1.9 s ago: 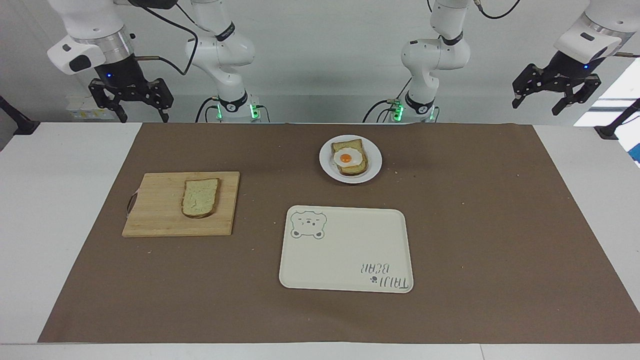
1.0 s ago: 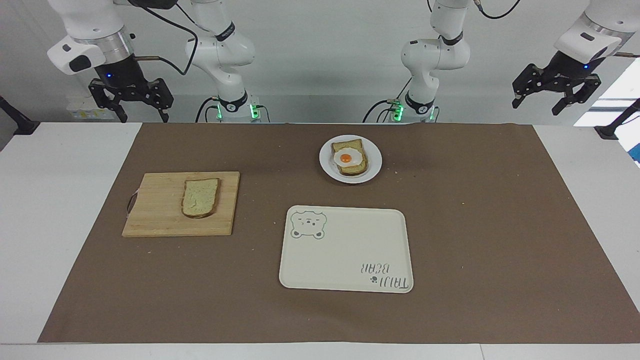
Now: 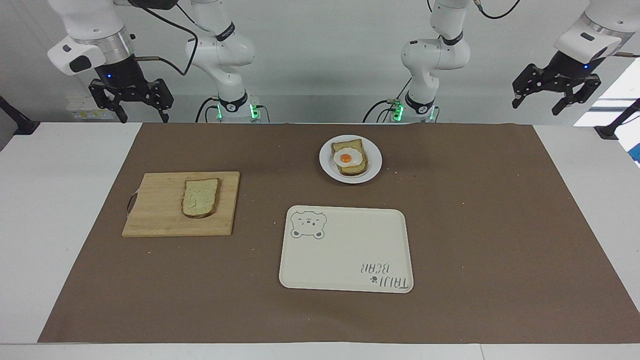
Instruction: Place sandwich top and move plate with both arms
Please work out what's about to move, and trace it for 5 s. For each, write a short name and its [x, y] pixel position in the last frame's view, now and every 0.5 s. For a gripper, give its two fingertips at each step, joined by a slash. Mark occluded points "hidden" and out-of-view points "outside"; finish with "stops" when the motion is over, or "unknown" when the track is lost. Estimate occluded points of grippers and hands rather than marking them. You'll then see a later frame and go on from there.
plain bread slice: [200, 198] [200, 198] [200, 198] [200, 198] [200, 198] [200, 198] [200, 198] [200, 198] [197, 196] [201, 179] [224, 168]
robot's right gripper: [125, 124]/[164, 124] [128, 134]/[167, 134] [132, 153]/[168, 151] [152, 196]/[184, 194] [165, 202]/[193, 199] [169, 197]/[194, 194] [181, 197]/[195, 195] [186, 196]/[190, 196] [180, 190]/[182, 190] [184, 170]/[186, 170] [208, 167]/[210, 166]

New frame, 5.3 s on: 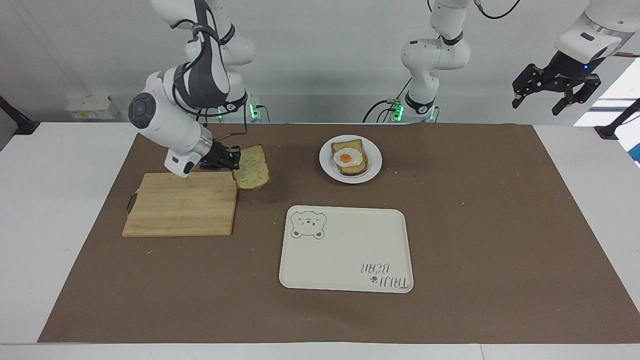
plain bread slice: [251, 167] [293, 159] [329, 156] [350, 154] stops
robot's left gripper: [516, 106]/[553, 112] [516, 106]/[553, 112] [516, 106]/[553, 112] [516, 106]/[553, 112] [516, 106]/[553, 112] [516, 105]/[553, 111] [512, 103]/[549, 109] [490, 102]/[523, 112] [450, 122]/[472, 135] [424, 136]/[440, 147] [407, 143]/[418, 155]
robot's right gripper: [234, 168]/[236, 168] [280, 159]/[283, 158] [323, 152]/[325, 151] [339, 153]/[341, 152] [334, 155]/[343, 154] [310, 170]/[335, 167] [267, 193]/[296, 191] [227, 182]/[257, 183] [189, 165]/[219, 166] [170, 157]/[199, 161] [156, 155]/[185, 157]

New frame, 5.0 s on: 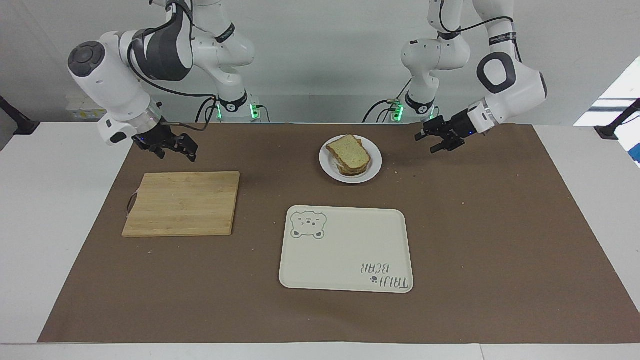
plain bread slice: [349, 152] [349, 152] [349, 152] [349, 152] [350, 153] [356, 155] [368, 170] [373, 199] [367, 221] [358, 237] [358, 237]
white round plate: [350, 159] [350, 159] [350, 159] [350, 159] [351, 160] [358, 162] [371, 177] [376, 206] [371, 229] [362, 245] [362, 245]
toast with fried egg: [349, 157] [349, 157] [349, 157] [349, 157] [350, 158] [357, 160] [370, 175] [375, 204] [370, 227] [361, 242] [361, 242]
robot's left gripper: [407, 143]/[418, 155] [387, 150]/[397, 161] [376, 152]/[384, 160] [368, 153]/[375, 160] [370, 157]/[370, 158] [382, 159]/[382, 159] [397, 174]/[397, 175] [402, 213]/[402, 213] [390, 235]/[390, 236] [385, 231]/[395, 237] [406, 204]/[432, 218]
robot's right gripper: [156, 155]/[185, 157] [141, 140]/[173, 141] [126, 123]/[162, 125] [129, 107]/[166, 108] [132, 107]/[168, 108] stops

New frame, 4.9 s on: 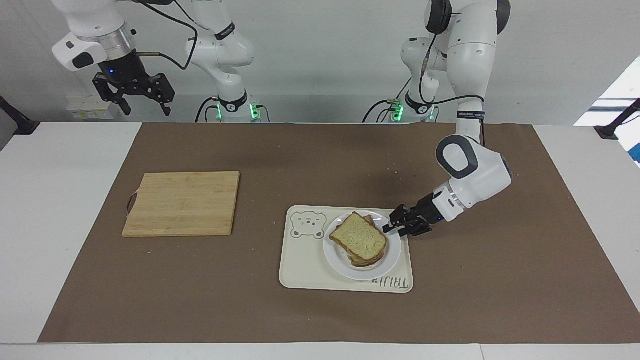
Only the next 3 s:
robot's left gripper: [401, 209]/[426, 223] [455, 167]/[487, 180] [505, 126]/[544, 136] [530, 106]/[570, 114] stops

